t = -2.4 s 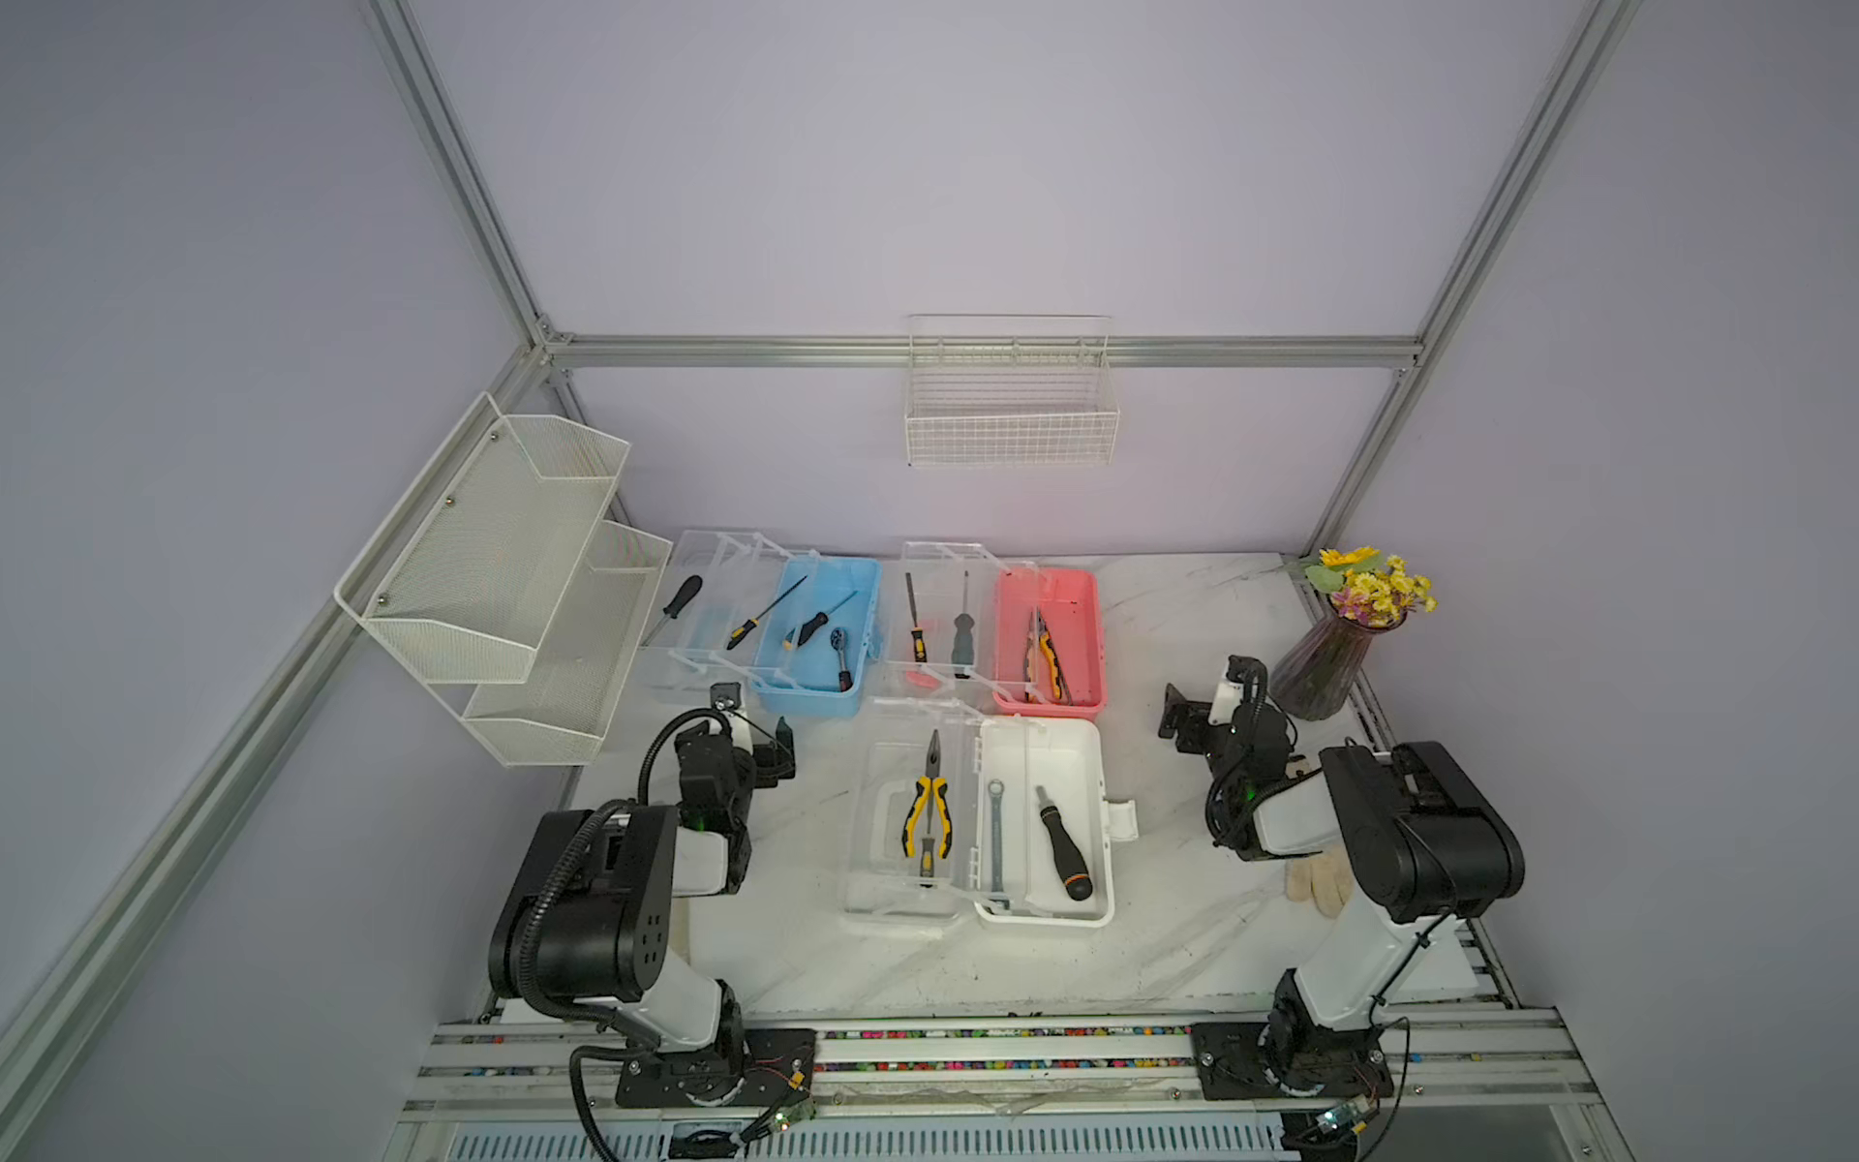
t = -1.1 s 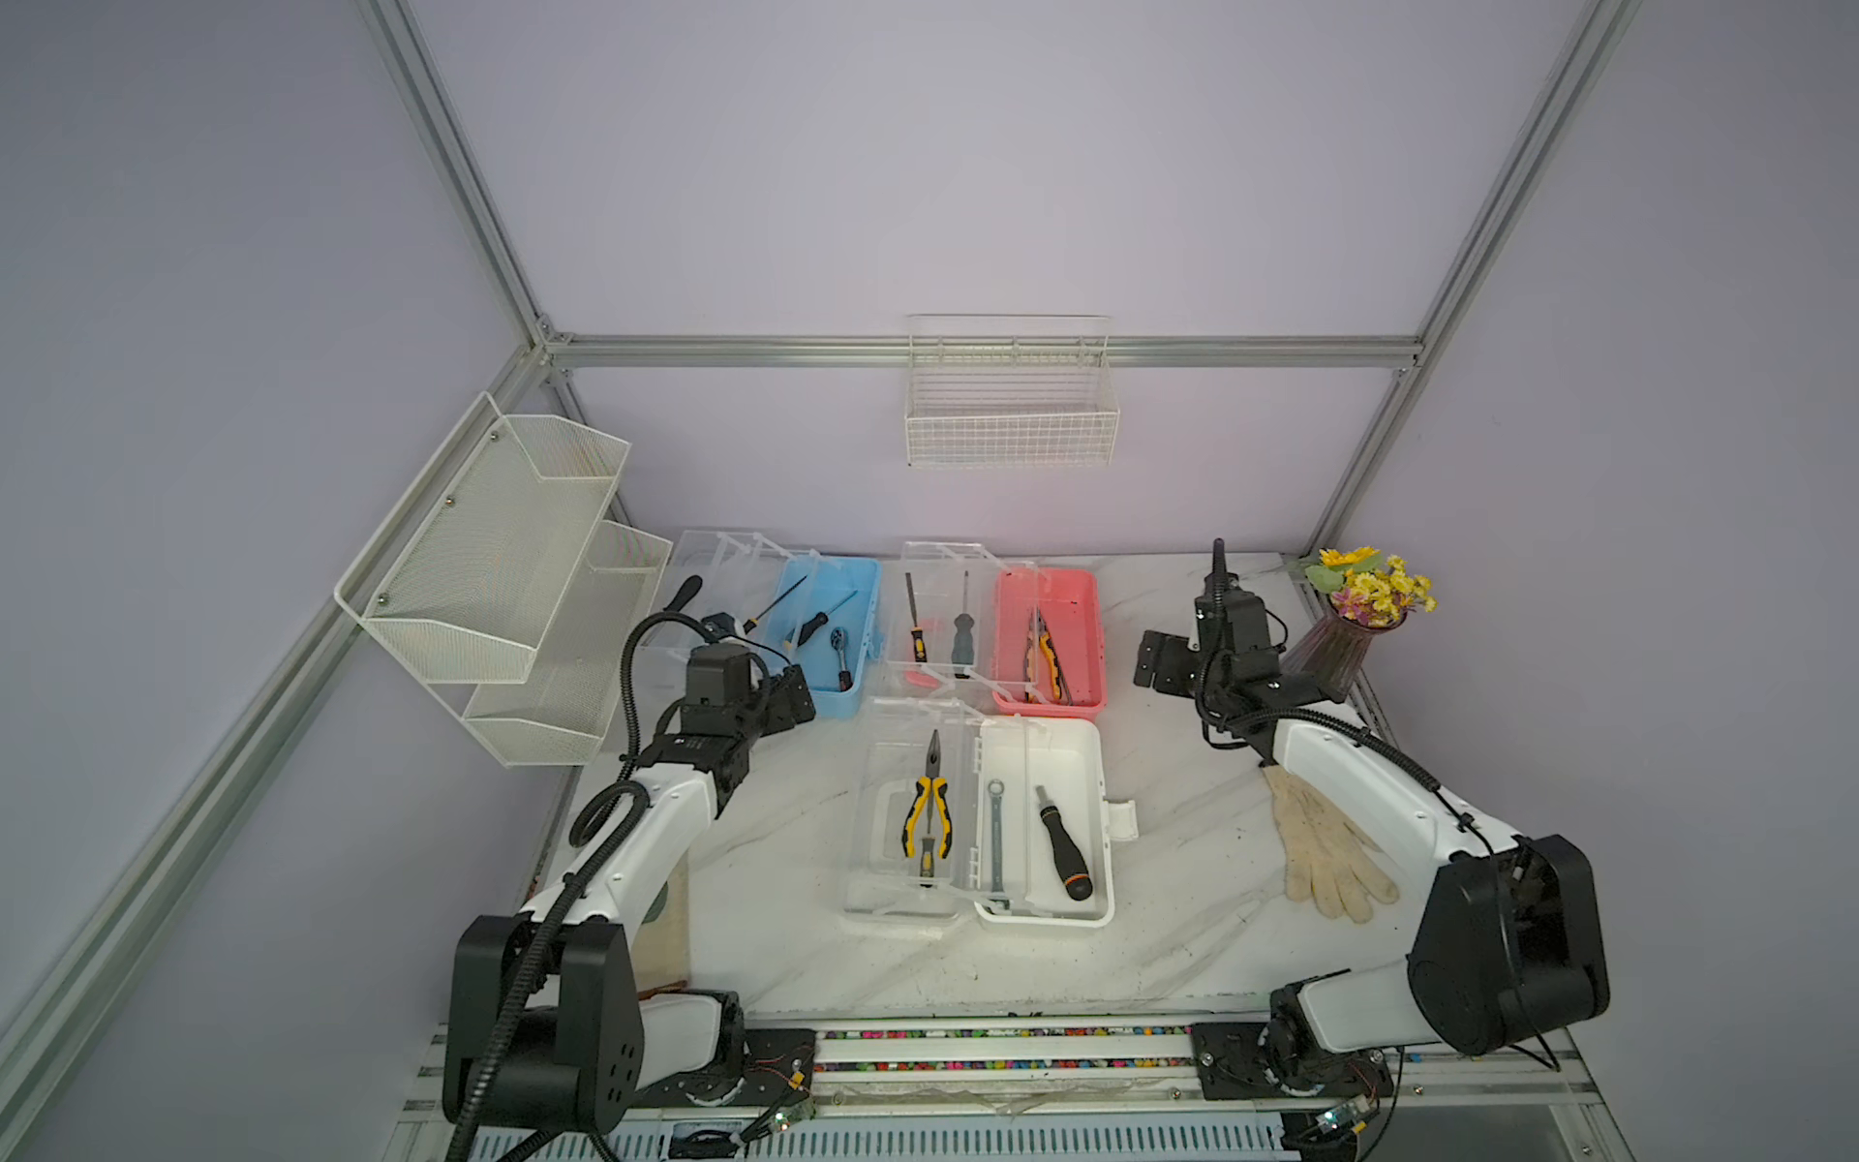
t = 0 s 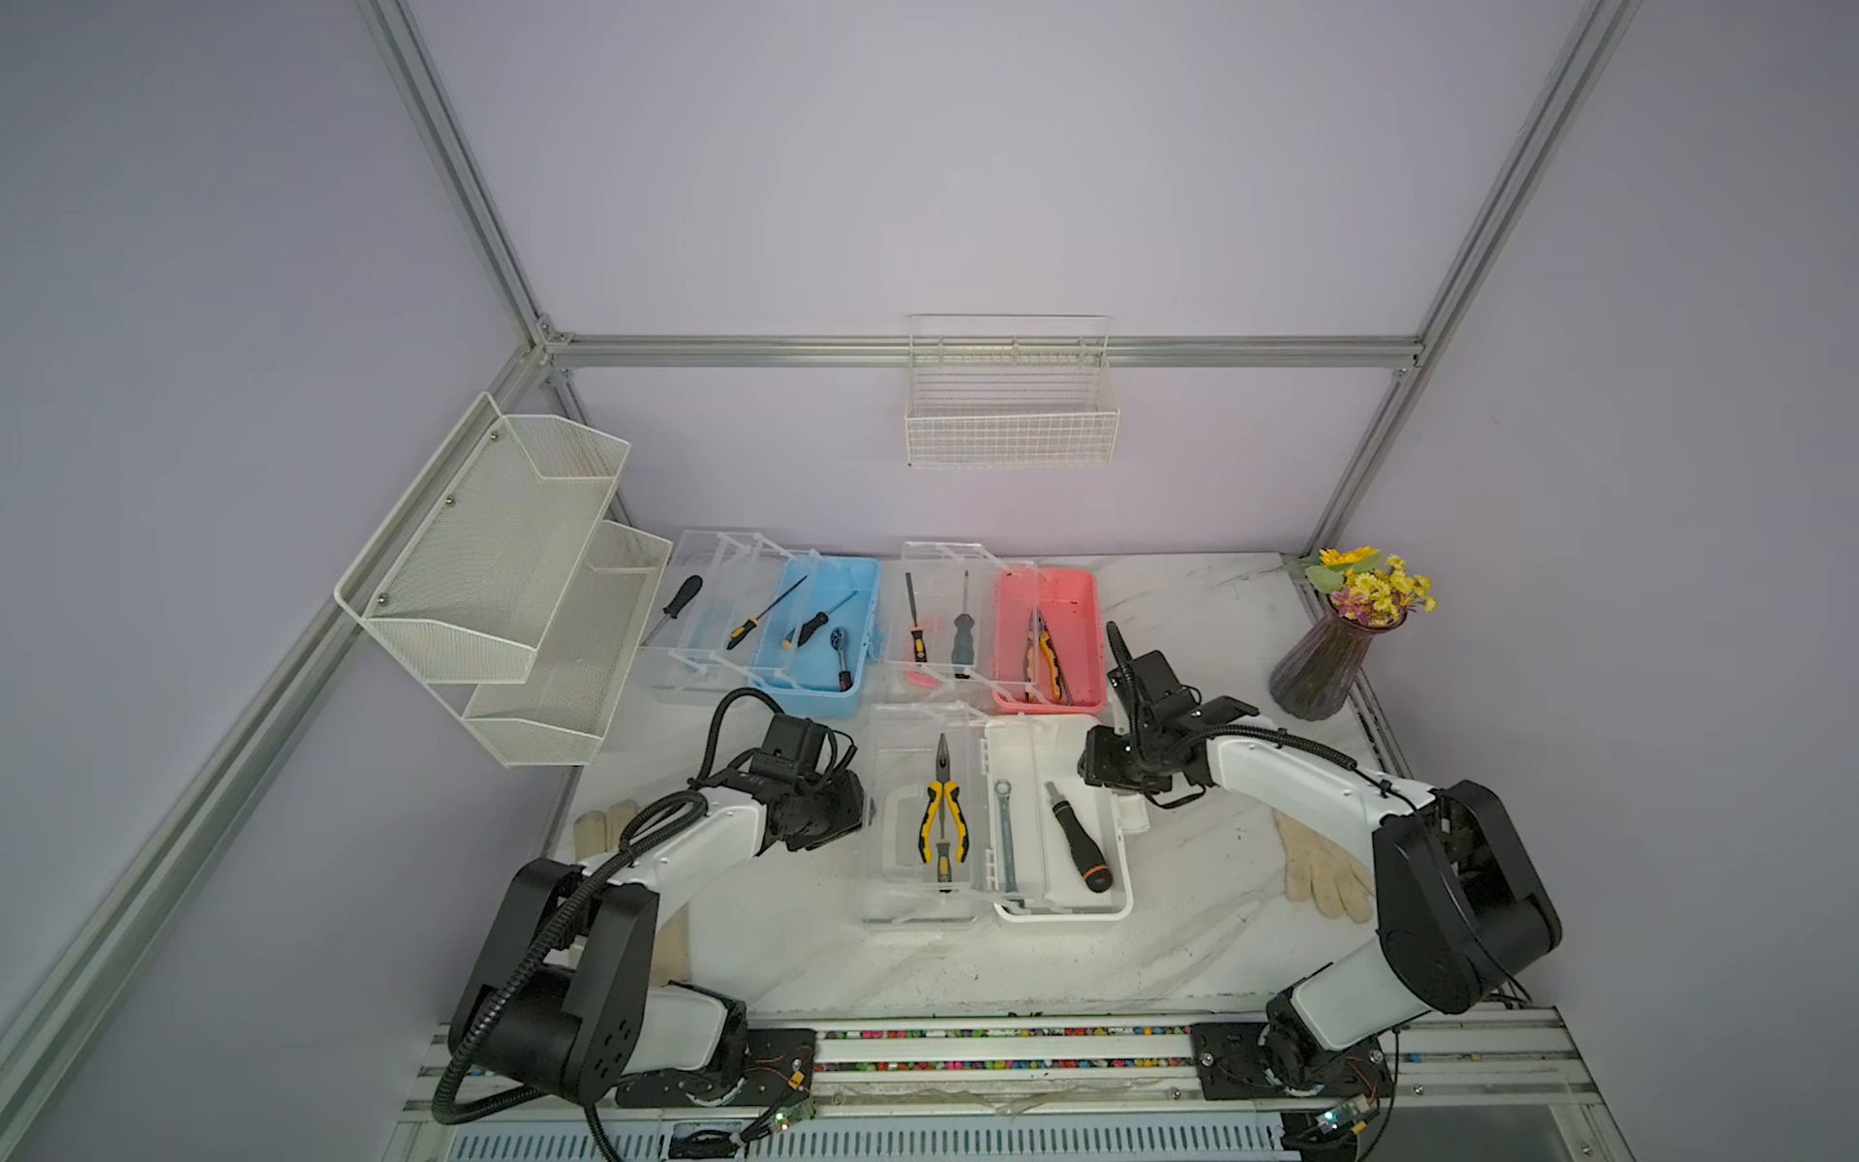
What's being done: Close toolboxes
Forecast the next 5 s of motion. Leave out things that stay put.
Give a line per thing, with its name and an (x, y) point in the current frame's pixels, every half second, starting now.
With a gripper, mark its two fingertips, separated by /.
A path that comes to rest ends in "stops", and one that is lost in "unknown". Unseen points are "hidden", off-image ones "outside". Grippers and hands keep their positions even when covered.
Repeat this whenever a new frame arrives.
robot's left gripper: (844, 821)/(872, 808) (864, 812)/(867, 811) (851, 789)/(854, 789) (848, 768)/(851, 768) (857, 762)/(860, 763) (870, 754)/(874, 755) (891, 743)/(911, 750) (927, 724)/(953, 732) (1012, 726)/(1054, 738) (1015, 701)/(1085, 718) (949, 709)/(1027, 722)
robot's right gripper: (1081, 766)/(1115, 772) (1090, 770)/(1107, 773) (1093, 775)/(1102, 775) (1085, 778)/(1094, 779) (1081, 780)/(1090, 781) (1088, 781)/(1097, 781) (1073, 787)/(1088, 787) (1053, 799)/(1082, 799) (1045, 793)/(1081, 795) (1064, 783)/(1113, 788) (1084, 769)/(1138, 773)

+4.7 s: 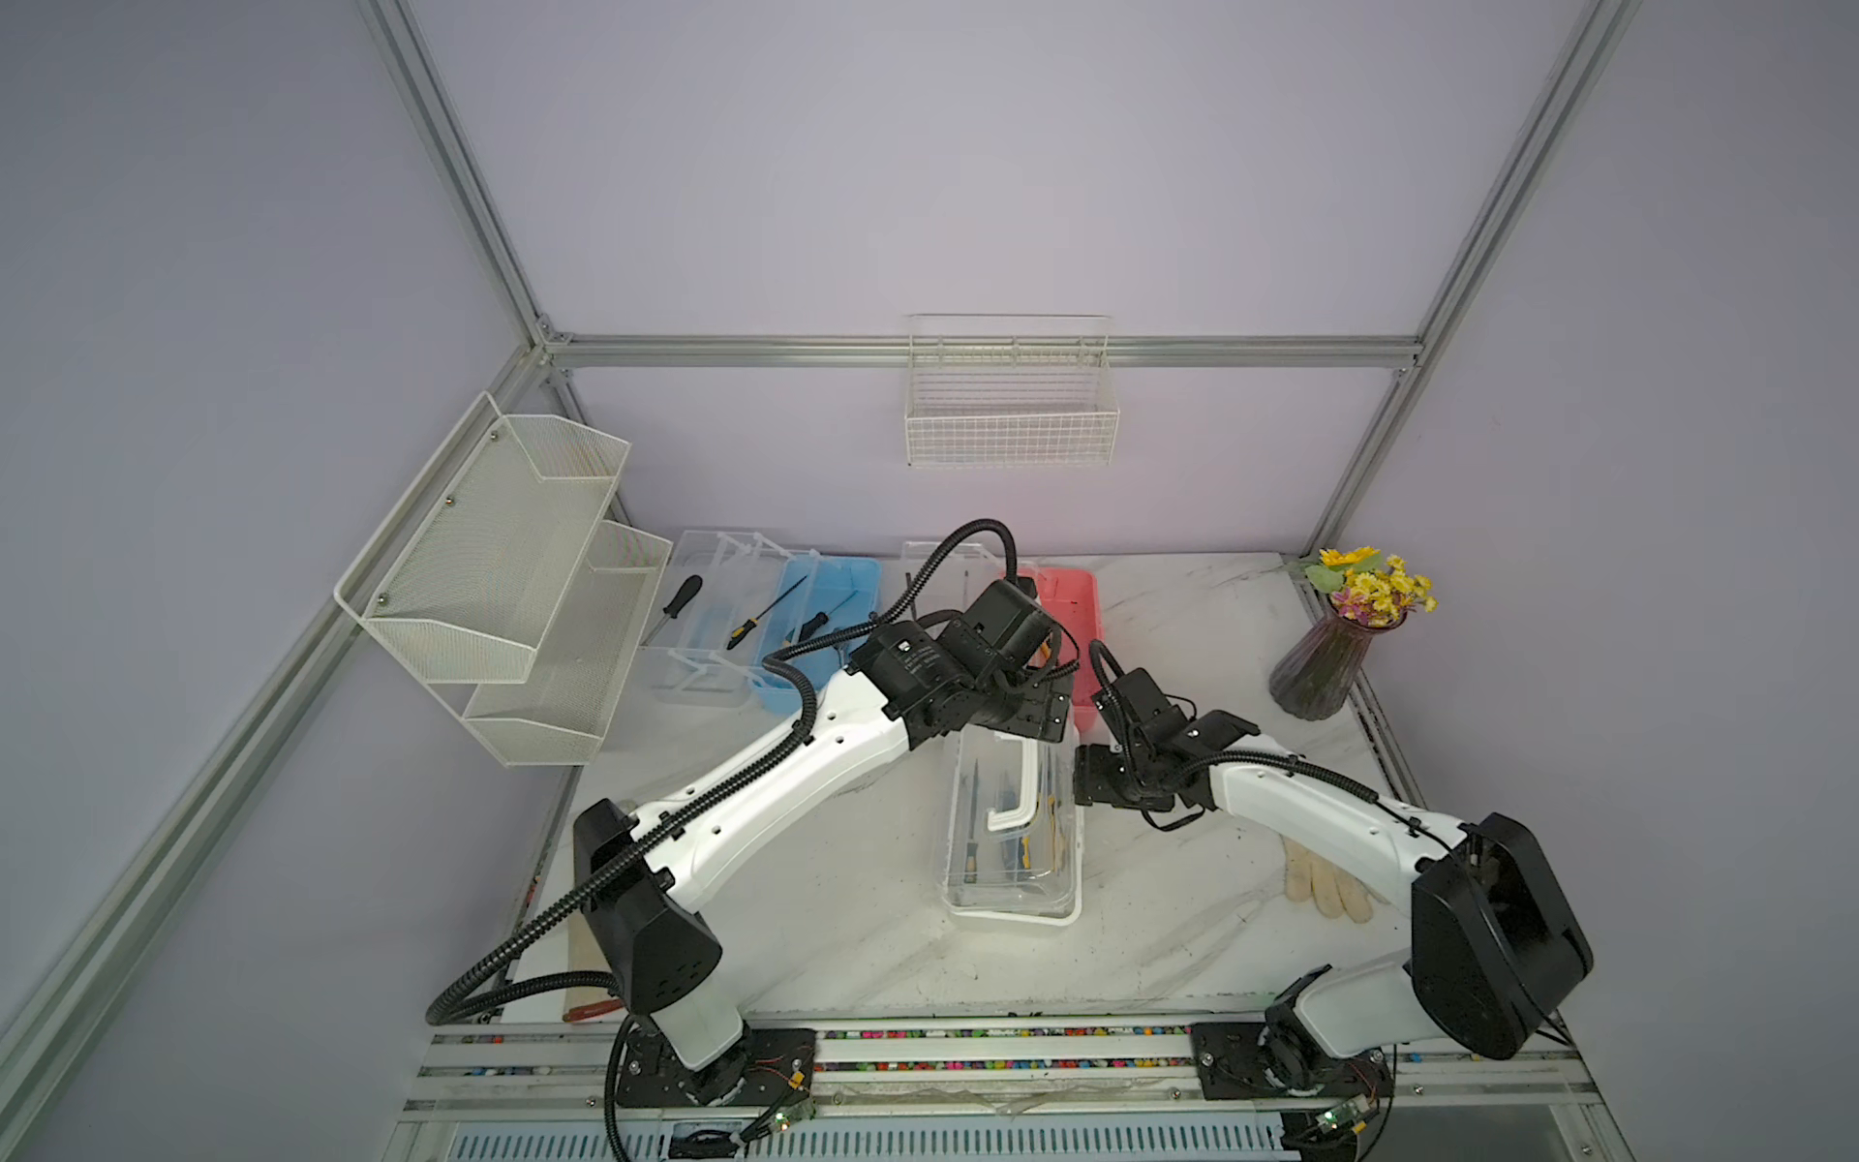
white toolbox with clear lid: (1014, 810) (1014, 813) (1014, 815) (995, 809) (967, 797) (966, 791) stops
robot's left gripper: (992, 690)/(1064, 705) (952, 728)/(1029, 742) (956, 757)/(1030, 772) (955, 768)/(1020, 774) (914, 762)/(966, 753) (910, 756)/(959, 746) stops
robot's right gripper: (1076, 782)/(1127, 787) (1088, 764)/(1143, 768) (1117, 752)/(1170, 763) (1090, 780)/(1136, 793) (1049, 812)/(1083, 825) (1034, 810)/(1063, 822) (1037, 796)/(1065, 808) (1042, 795)/(1067, 809) (1037, 801)/(1053, 814) (1029, 788)/(1042, 803) (1038, 783)/(1051, 798)

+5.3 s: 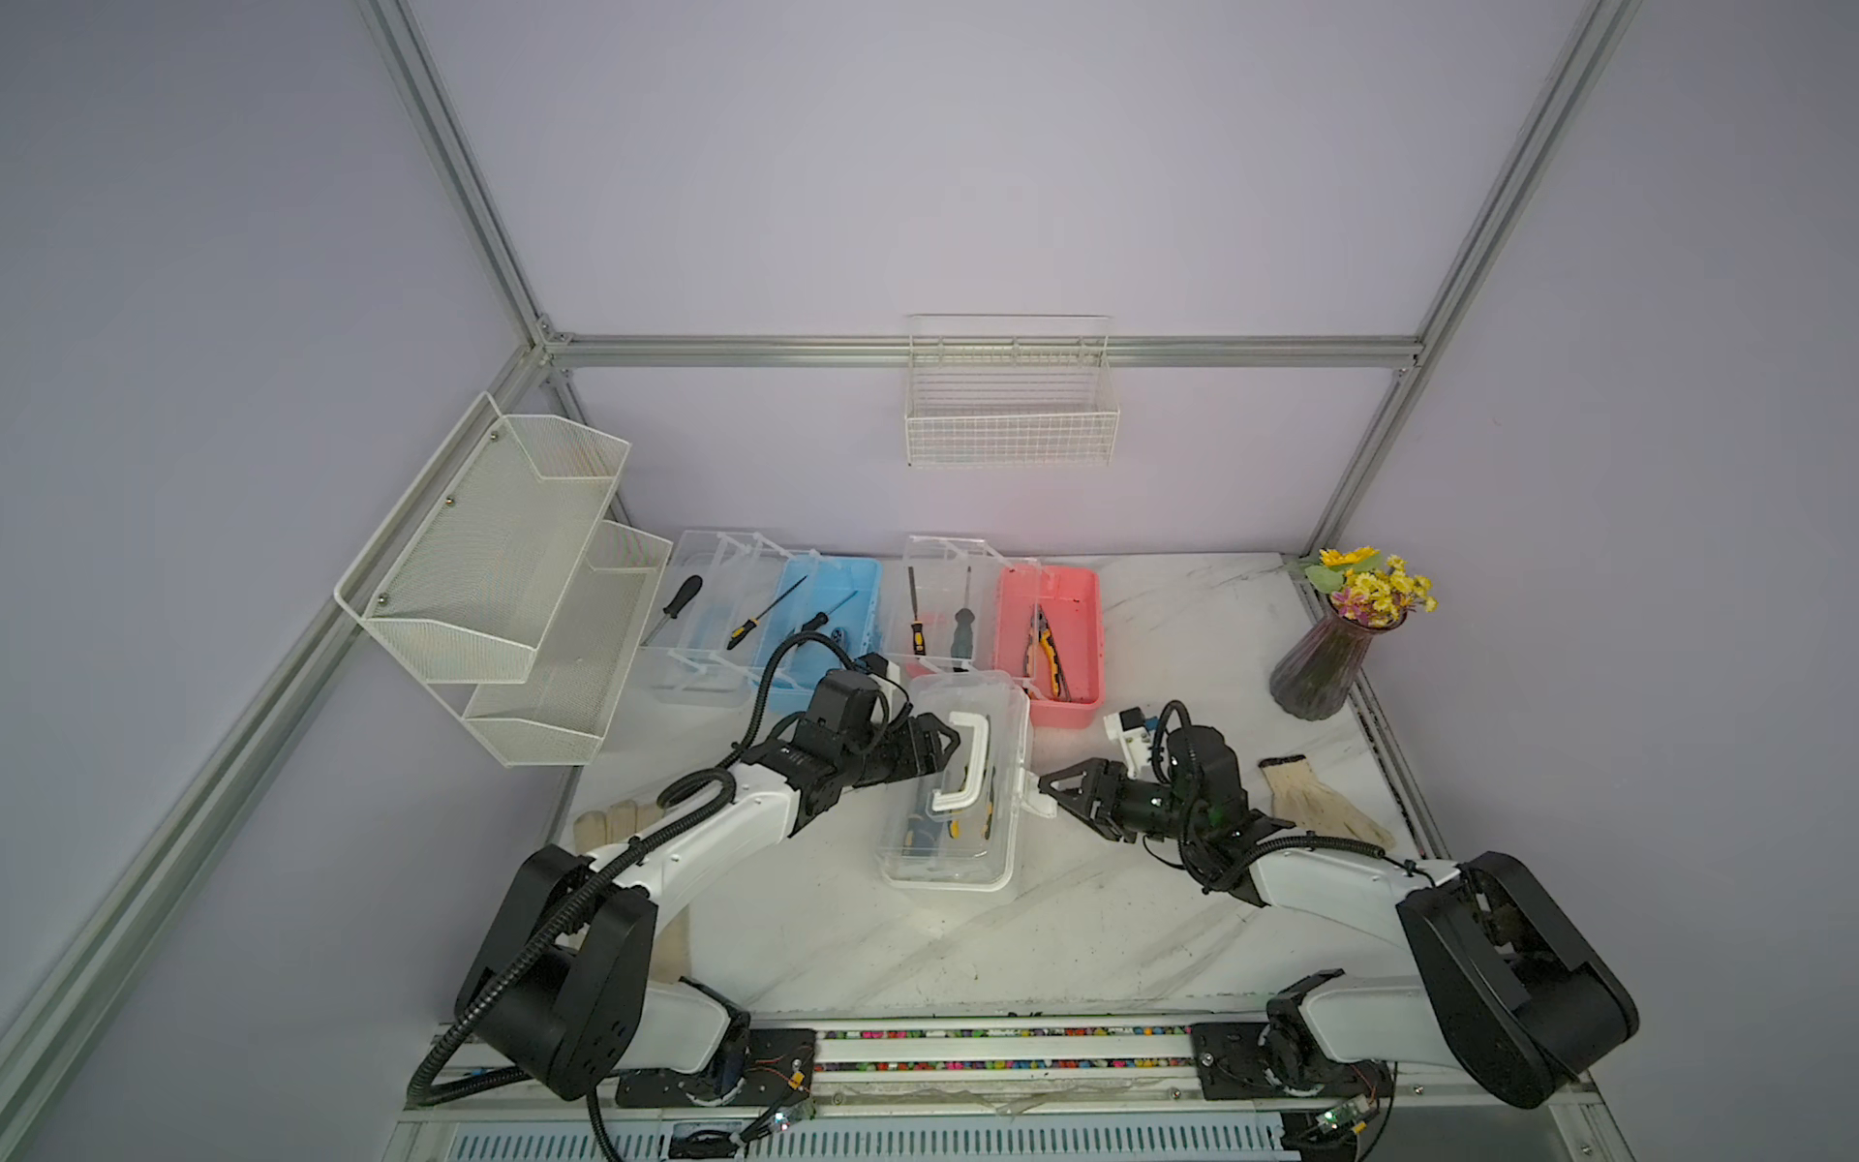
robot's left gripper: (910, 762)/(955, 750) (920, 773)/(982, 761) (918, 776)/(981, 763) (919, 775)/(982, 762) (921, 774)/(983, 760) (912, 768)/(973, 752) (918, 768)/(979, 751) (918, 770)/(980, 754) (932, 774)/(992, 760) (925, 781)/(969, 757) (931, 782)/(973, 758)

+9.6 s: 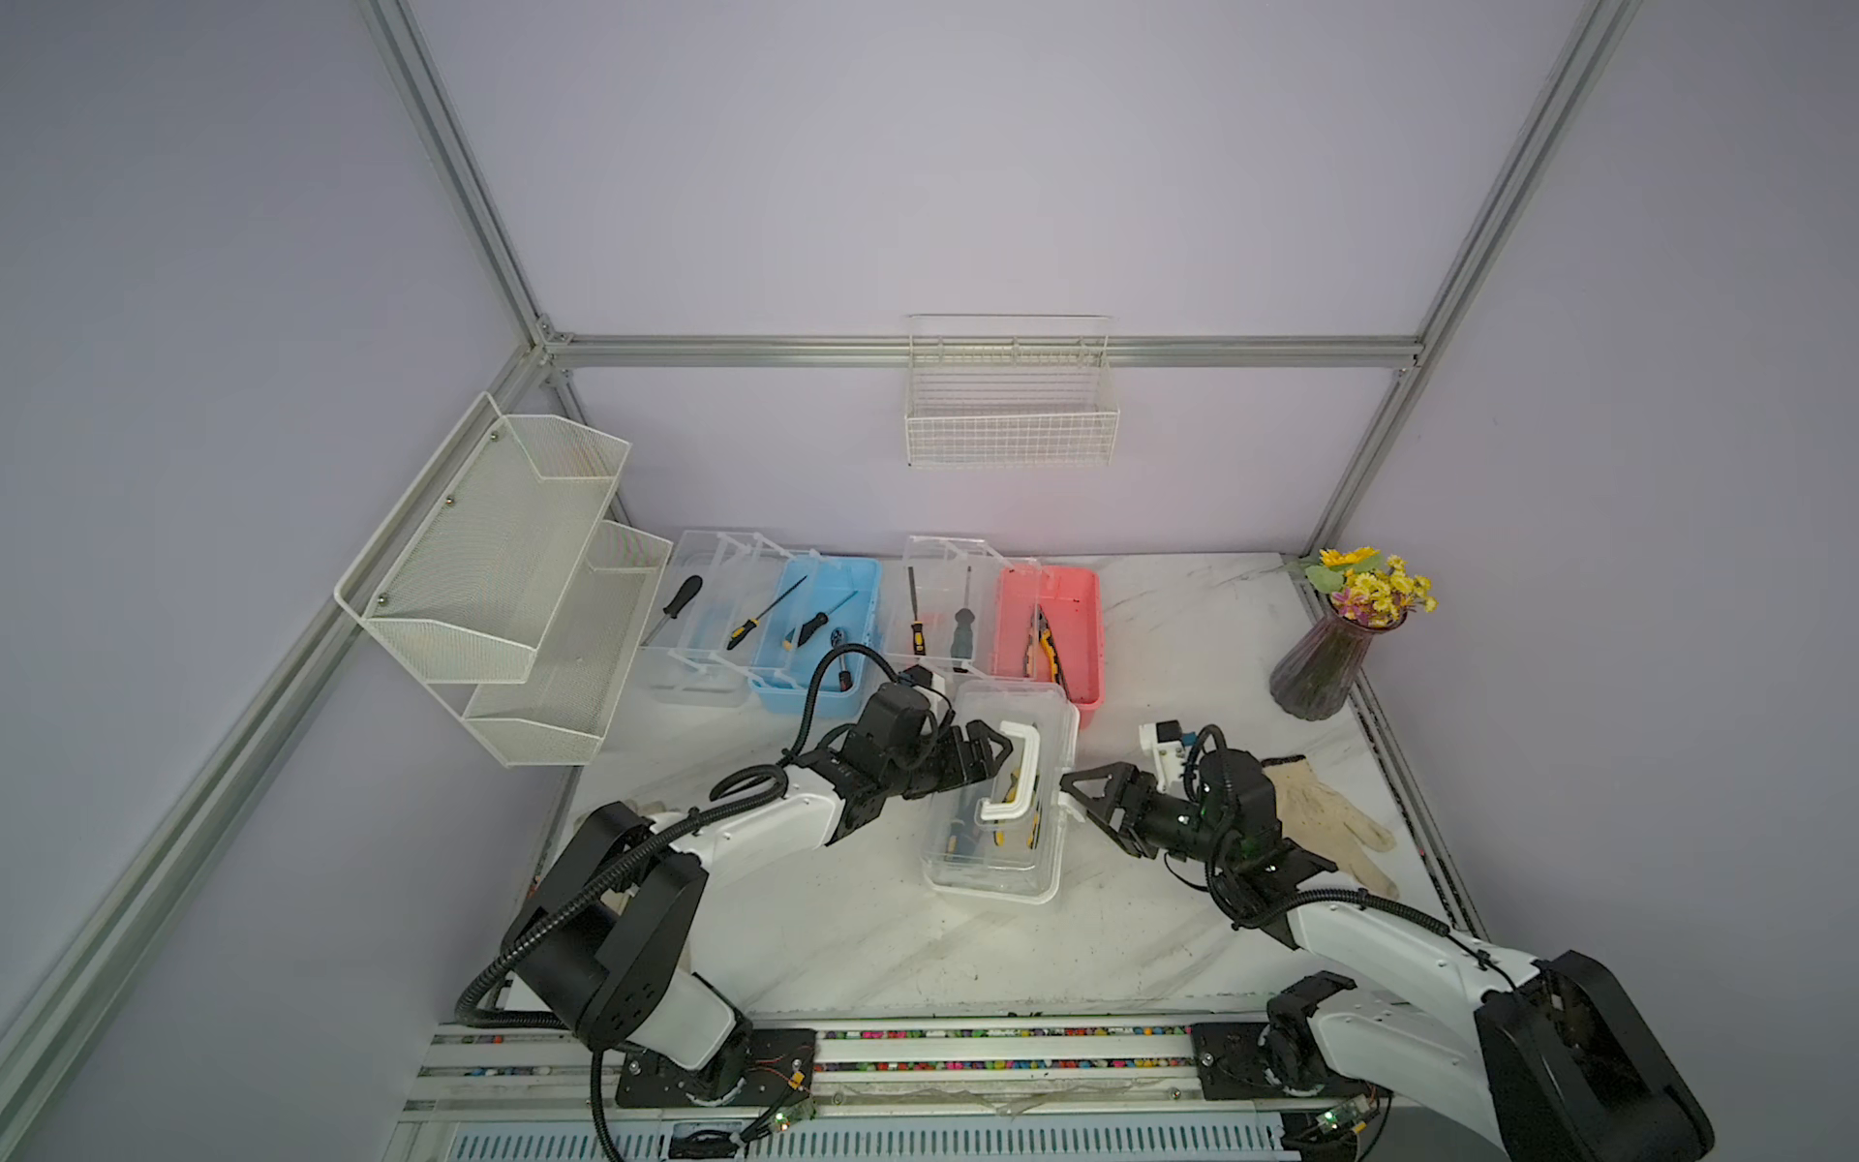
white toolbox with clear lid: (1005, 793) (1005, 793) (985, 805) (941, 831) (953, 810) (961, 790) stops
robot's left gripper: (952, 773)/(1003, 756) (951, 771)/(1003, 755) (924, 783)/(987, 762) (873, 803)/(943, 780) (895, 792)/(953, 768) (909, 776)/(954, 753) stops

